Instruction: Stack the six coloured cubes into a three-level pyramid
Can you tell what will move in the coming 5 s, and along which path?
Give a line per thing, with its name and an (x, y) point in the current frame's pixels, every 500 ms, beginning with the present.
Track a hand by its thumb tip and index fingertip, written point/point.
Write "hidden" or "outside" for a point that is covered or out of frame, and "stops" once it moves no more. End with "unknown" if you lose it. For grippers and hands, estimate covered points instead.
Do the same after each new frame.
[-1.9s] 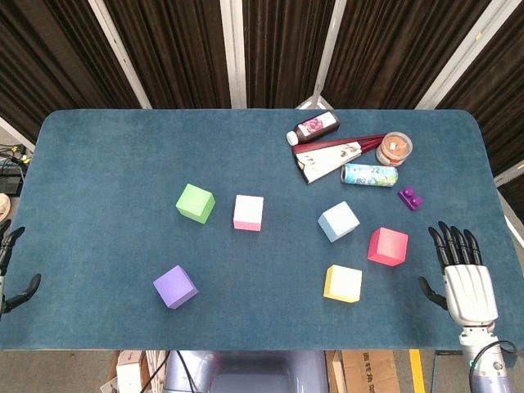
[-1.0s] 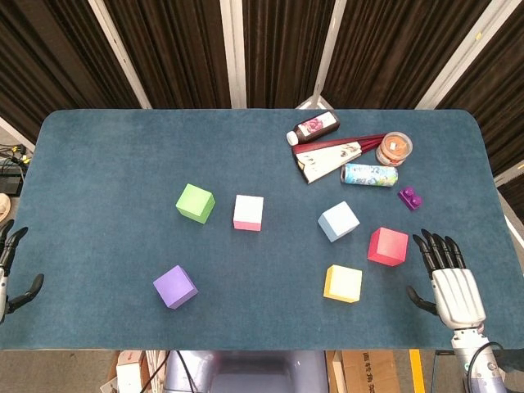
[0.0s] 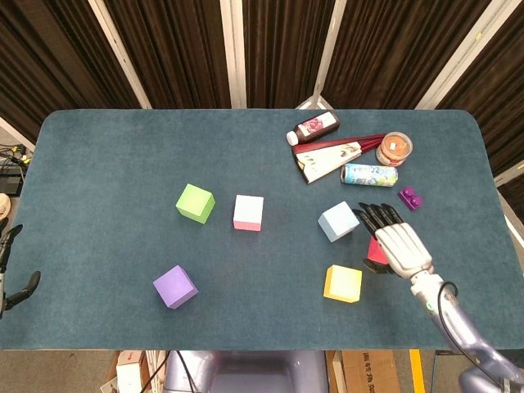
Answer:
light blue cube: (339, 221) (339, 221) (339, 221) (339, 221) (339, 221) (337, 221) (331, 218) (315, 224) (296, 224) (288, 221) (281, 218)
left robot hand: (38, 273)/(21, 226) (42, 272)/(26, 226) (42, 272)/(27, 227) (46, 273)/(32, 228) (48, 273)/(35, 228) (46, 273)/(33, 227) (36, 266)/(20, 221) (28, 264)/(10, 219) (26, 264)/(7, 219) (24, 263)/(3, 219) (21, 263)/(1, 219)
right robot hand: (365, 260)/(354, 210) (356, 247)/(339, 202) (354, 241)/(332, 199) (350, 238)/(328, 202) (344, 236)/(325, 205) (340, 235)/(324, 205) (331, 231)/(323, 199) (309, 236)/(308, 202) (286, 237)/(288, 201) (278, 233)/(282, 196) (271, 230)/(274, 193)

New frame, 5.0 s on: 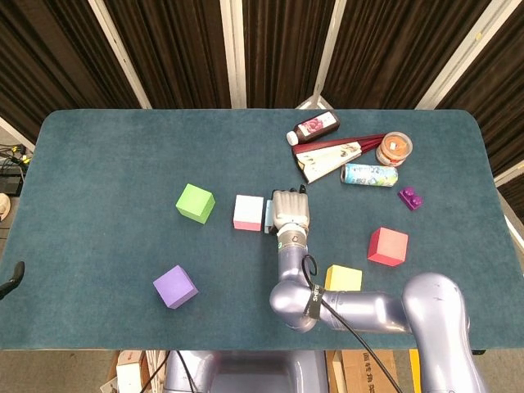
right robot hand: (271, 230)/(274, 193) (269, 228)/(273, 192) (269, 228)/(273, 192) (269, 228)/(273, 191) (269, 229)/(272, 189) (269, 230)/(272, 185) (269, 232)/(272, 185) (299, 241)/(299, 192) (310, 250)/(307, 204) (302, 252)/(300, 208) (298, 251)/(297, 207)

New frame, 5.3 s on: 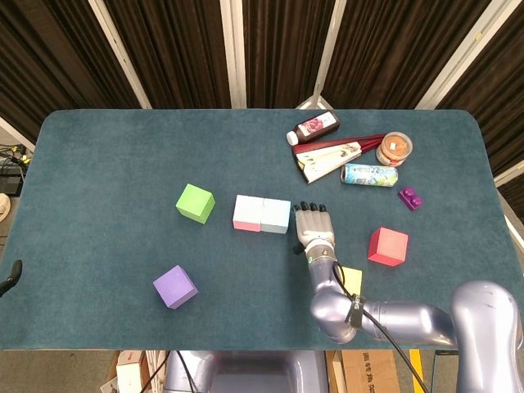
left robot hand: (19, 261)/(0, 219) (19, 260)/(0, 218) (42, 253)/(27, 206) (84, 227)/(86, 175) (129, 220)/(141, 170) (162, 218)/(176, 172) (181, 217)/(196, 173) (190, 219)/(206, 180) (189, 219)/(202, 184) (184, 220)/(195, 185) (183, 220)/(194, 185)
right robot hand: (296, 251)/(296, 206) (314, 245)/(314, 201) (349, 232)/(360, 186) (387, 245)/(396, 197) (398, 274)/(407, 226) (398, 274)/(409, 225) (401, 273)/(413, 224) (402, 273)/(416, 224) (404, 271)/(420, 223) stops

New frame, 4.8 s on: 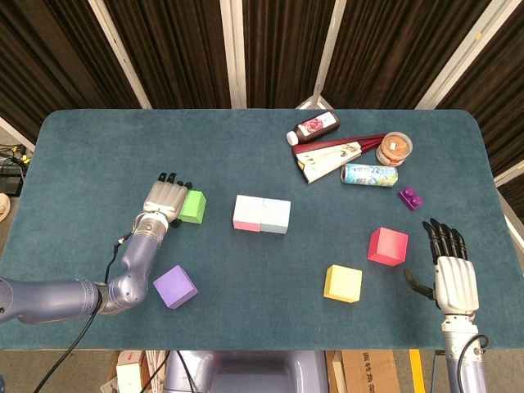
green cube: (189, 205) (190, 205) (190, 205) (190, 205) (194, 205) (203, 203) (211, 204) (216, 207) (219, 208) stops
left robot hand: (180, 222)/(191, 186) (184, 219)/(195, 184) (184, 218)/(196, 184) (185, 217)/(196, 185) (189, 216)/(200, 184) (198, 215)/(208, 182) (205, 216)/(215, 182) (211, 219)/(221, 185) (213, 221)/(225, 185) (216, 223)/(227, 187) (217, 223)/(228, 187)
right robot hand: (405, 270)/(423, 223) (405, 271)/(423, 223) (405, 271)/(423, 223) (405, 271)/(424, 223) (406, 271)/(425, 223) (408, 270)/(427, 222) (411, 269)/(431, 221) (412, 269)/(434, 221) stops

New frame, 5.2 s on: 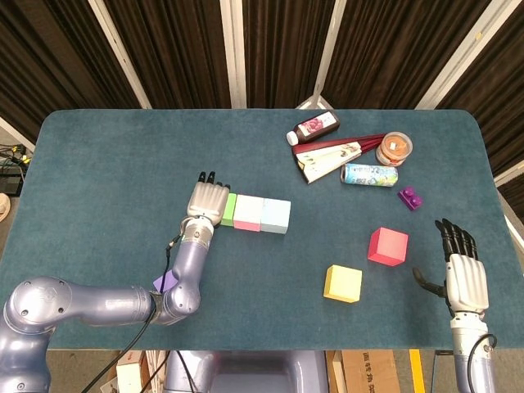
left robot hand: (218, 223)/(228, 187) (219, 224)/(229, 188) (220, 225)/(231, 187) (221, 226)/(234, 183) (217, 211)/(232, 165) (150, 223)/(155, 171) (82, 253)/(74, 200) (72, 262)/(57, 211) stops
right robot hand: (414, 269)/(436, 222) (415, 269)/(437, 222) (417, 269)/(438, 222) (416, 269)/(439, 222) (415, 272)/(435, 223) (406, 274)/(420, 224) (395, 269)/(404, 219) (383, 260)/(389, 212) (382, 260)/(387, 213) (386, 265)/(390, 218) (385, 264)/(389, 218)

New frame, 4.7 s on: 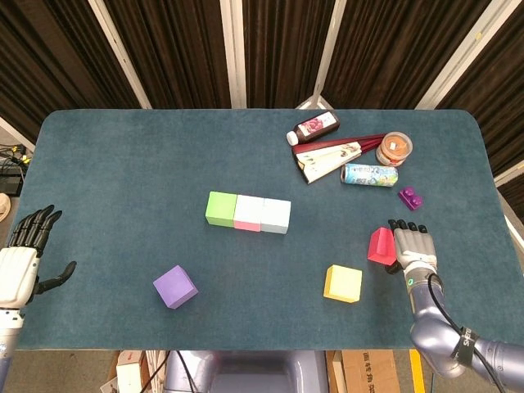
red cube: (387, 246) (387, 246) (387, 246) (387, 246) (387, 246) (387, 244) (368, 228) (329, 215) (283, 210) (269, 207) (271, 207)
left robot hand: (75, 263)/(61, 212) (75, 261)/(61, 210) (77, 261)/(64, 211) (79, 260)/(66, 210) (79, 260)/(66, 210) (78, 260)/(65, 210) (59, 253)/(41, 205) (53, 250)/(34, 203) (56, 251)/(41, 204) (61, 245)/(45, 198) (56, 240)/(34, 193)
right robot hand: (387, 268)/(391, 221) (383, 262)/(387, 215) (382, 260)/(386, 219) (384, 260)/(387, 222) (384, 259)/(388, 223) (384, 256)/(389, 222) (368, 243)/(370, 205) (331, 233)/(330, 192) (284, 229)/(279, 186) (268, 226)/(261, 182) (269, 224)/(263, 181)

